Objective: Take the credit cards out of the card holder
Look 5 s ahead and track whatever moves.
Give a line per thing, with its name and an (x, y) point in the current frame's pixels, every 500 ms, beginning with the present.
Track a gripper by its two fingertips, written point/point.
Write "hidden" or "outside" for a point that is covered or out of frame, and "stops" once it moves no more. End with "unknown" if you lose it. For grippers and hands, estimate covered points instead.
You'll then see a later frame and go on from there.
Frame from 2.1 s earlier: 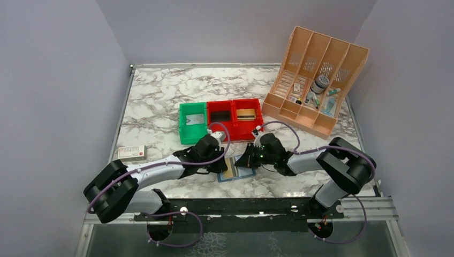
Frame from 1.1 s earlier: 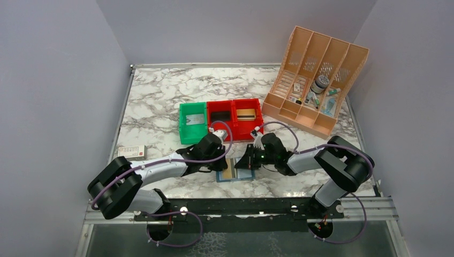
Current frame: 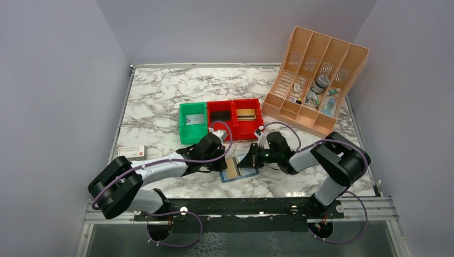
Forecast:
robot's left gripper: (225, 166)/(226, 166) (226, 166)/(226, 166) (225, 163)/(231, 164) (233, 169)/(237, 170) stops
robot's right gripper: (238, 166)/(238, 166) (243, 162)/(243, 162) (244, 167)/(244, 167) (245, 167)/(245, 167) (244, 166)/(246, 166) (242, 164)/(244, 164) (246, 164)/(246, 164) (247, 167)/(248, 167) stops

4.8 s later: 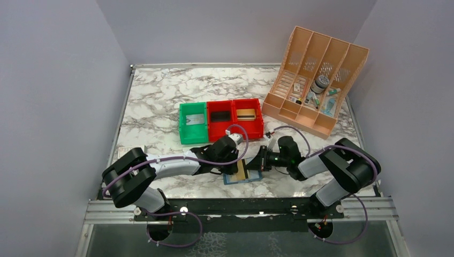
gold card with black stripe: (241, 170) (240, 170) (248, 160) (250, 149) (255, 126) (260, 112) (254, 114) (247, 115) hidden hidden hidden
robot's left gripper: (236, 170)/(237, 170) (236, 170)/(237, 170) (234, 168)/(235, 168) (227, 161)/(234, 163) (212, 157)/(229, 159) (206, 156)/(224, 158) stops
robot's right gripper: (245, 167)/(245, 167) (245, 168)/(245, 168) (251, 159)/(251, 159) (254, 151)/(254, 151) (261, 122)/(261, 122) (262, 110)/(263, 109) (251, 117)/(251, 116) (249, 115)/(249, 114) (245, 111)/(246, 110) stops

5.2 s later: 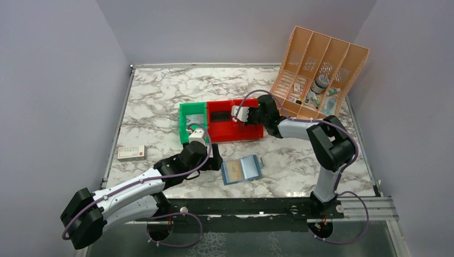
robot's right gripper: (244, 114)/(245, 111) (244, 117)/(246, 110) (248, 105)/(254, 101) (248, 116)/(253, 114) (243, 121)/(248, 120) (242, 123)/(247, 121) (242, 121)/(248, 120) (242, 121)/(249, 119) (241, 108)/(260, 105) (247, 131)/(261, 127) (232, 156)/(243, 149)

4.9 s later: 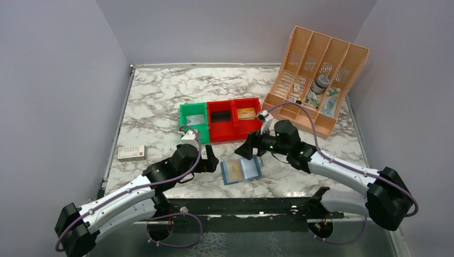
blue card holder: (242, 170) (241, 170) (239, 170) (236, 170) (236, 170) (234, 169) stops
robot's left gripper: (199, 159)/(217, 160) (198, 158)/(217, 159) (197, 157)/(216, 158) (197, 158)/(216, 158) (197, 158)/(216, 158) (198, 159)/(217, 160) (210, 160)/(223, 162) (219, 163)/(227, 164) (223, 165)/(229, 166) (226, 165)/(231, 166) (229, 163)/(235, 164)
robot's right gripper: (235, 151)/(245, 145) (229, 163)/(241, 157) (229, 171)/(241, 166) (223, 169)/(238, 163) (230, 167)/(236, 165) (231, 165)/(231, 165) (234, 164)/(235, 164) (233, 164)/(234, 164) (233, 164)/(233, 164) (233, 164)/(233, 164) (234, 162)/(238, 161)

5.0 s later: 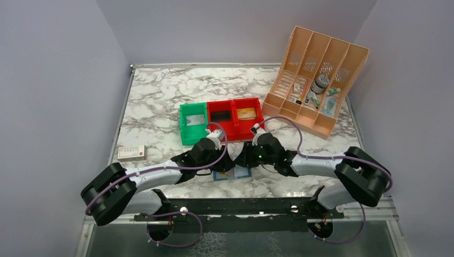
robot's left gripper: (229, 163)/(235, 164) (231, 166)/(237, 167) (235, 166)/(243, 168) (236, 166)/(246, 169) (231, 162)/(242, 165) (225, 159)/(238, 161) stops
robot's right gripper: (234, 162)/(239, 161) (250, 148)/(255, 148) (255, 148)/(261, 148) (253, 151)/(259, 151) (251, 153)/(256, 152) (242, 162)/(246, 161) stops

